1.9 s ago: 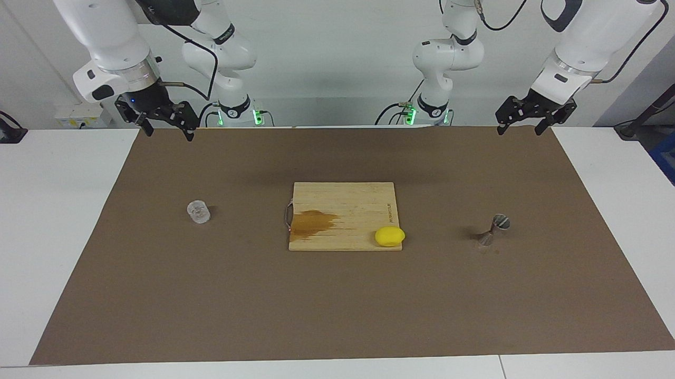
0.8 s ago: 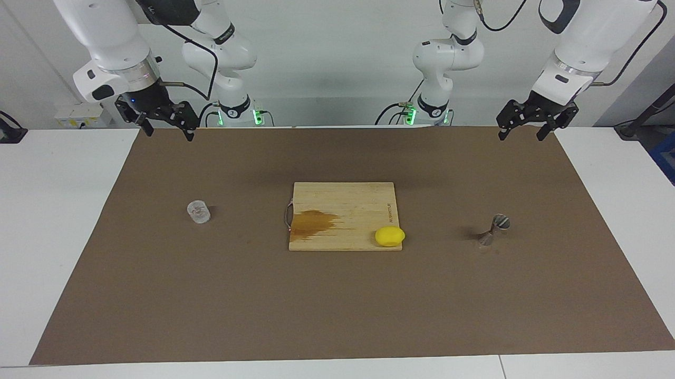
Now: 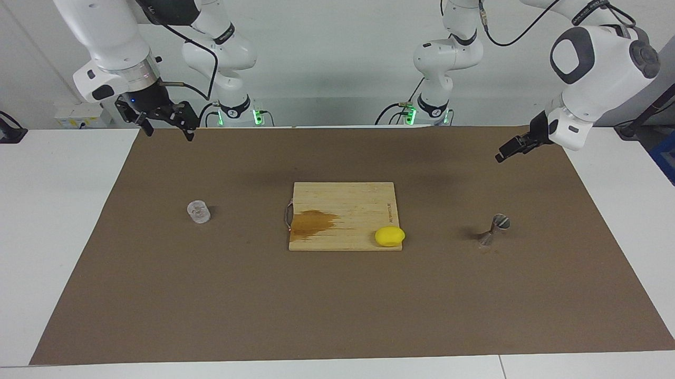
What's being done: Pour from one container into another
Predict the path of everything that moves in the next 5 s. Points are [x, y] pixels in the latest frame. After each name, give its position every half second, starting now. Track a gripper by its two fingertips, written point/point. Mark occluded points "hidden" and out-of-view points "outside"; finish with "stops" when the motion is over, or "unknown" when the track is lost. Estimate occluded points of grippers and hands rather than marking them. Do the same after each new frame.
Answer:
metal jigger: [495, 230] [495, 230] [495, 230] [495, 230] [495, 230] [495, 230] [495, 230] [493, 230] [479, 229] [425, 219] [375, 213]
robot's left gripper: [498, 159]/[522, 151] [503, 187]/[501, 164] [529, 214]/[503, 191] [529, 227]/[502, 206] [519, 233]/[491, 214] [511, 234]/[487, 217] [508, 233]/[487, 219] [505, 233]/[490, 223] [493, 231]/[479, 220] [438, 220]/[426, 205] [371, 213]/[362, 199]

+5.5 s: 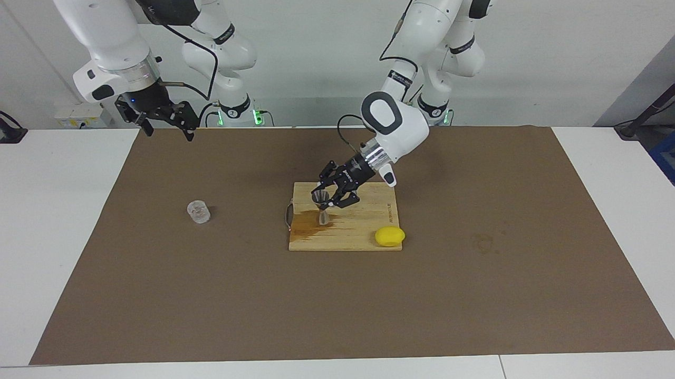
robot's left gripper: [321, 209]/[314, 196] [313, 211]/[306, 198] [313, 212]/[306, 199] [319, 215]/[306, 191] [309, 195]/[298, 171] [349, 196]/[337, 178] [422, 215]/[411, 203] [477, 218]/[480, 206] [500, 199]/[521, 189] [492, 162]/[525, 161] [497, 137]/[533, 138]
robot's right gripper: [153, 134]/[190, 138] [153, 134]/[190, 138] [153, 132]/[187, 142] [167, 138]/[180, 160] [176, 167]/[174, 192] [178, 192]/[173, 218] [178, 198]/[173, 223] [178, 199]/[173, 223] [180, 201]/[176, 225] [187, 202]/[183, 226] [194, 202]/[190, 226]

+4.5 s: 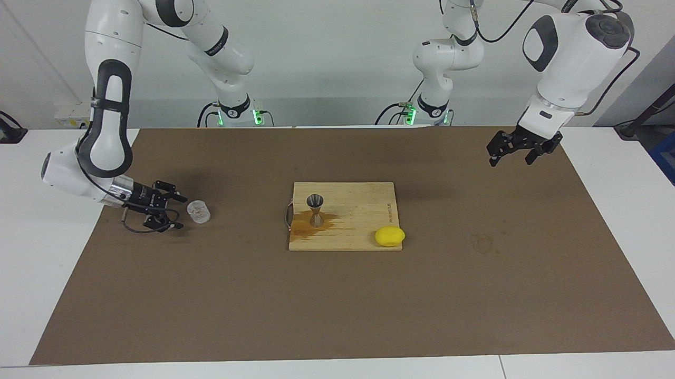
small clear glass: [198, 212] [198, 212] [198, 212] [198, 211] [199, 209] [214, 205] [233, 203] [268, 200] [295, 199] stops
robot's left gripper: [492, 164]/[525, 162] [496, 139]/[532, 140] [496, 132]/[532, 133] stops
robot's right gripper: [186, 202]/[183, 226] [193, 202]/[189, 226] [199, 202]/[196, 225] [204, 207]/[202, 220] [203, 207]/[201, 220] [224, 200]/[222, 214] [238, 200]/[235, 215] [270, 199]/[269, 215] [289, 200]/[288, 215] [298, 197]/[300, 212] [298, 197]/[302, 210]

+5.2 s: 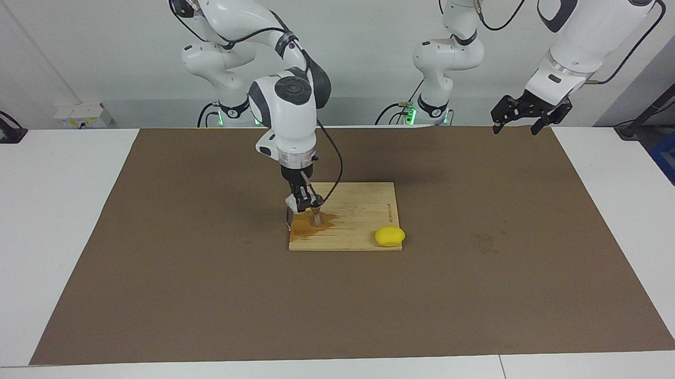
small clear glass: [299, 201] [300, 200] [299, 198] [298, 198] [296, 200] [298, 200] [297, 199] [274, 206] [229, 213] [207, 217] [202, 218]
robot's right gripper: [296, 198]/[301, 211] [296, 197]/[303, 209] [293, 196]/[301, 208] [293, 196]/[300, 208] [293, 196]/[299, 208] [295, 195]/[300, 208] [295, 195]/[298, 209] [273, 204]/[272, 219] [232, 210]/[228, 226] [211, 213]/[209, 227] [207, 214]/[205, 228]

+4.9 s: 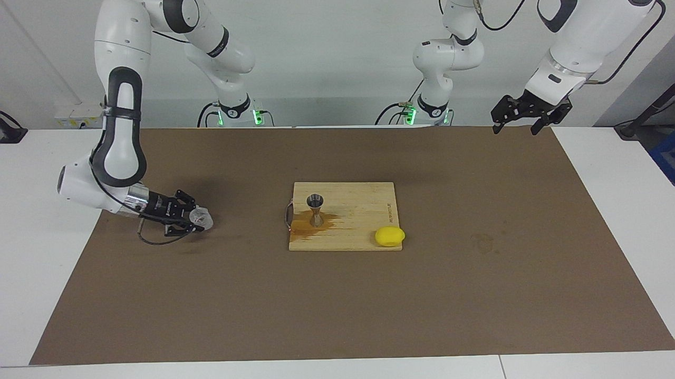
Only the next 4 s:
robot's right gripper: [206, 215]/[204, 229] [210, 208]/[207, 224] [198, 197]/[195, 221] [185, 189]/[190, 211] [196, 189]/[217, 202] [191, 179]/[222, 184] [165, 147]/[200, 152] [157, 140]/[194, 146] [161, 138]/[198, 143]

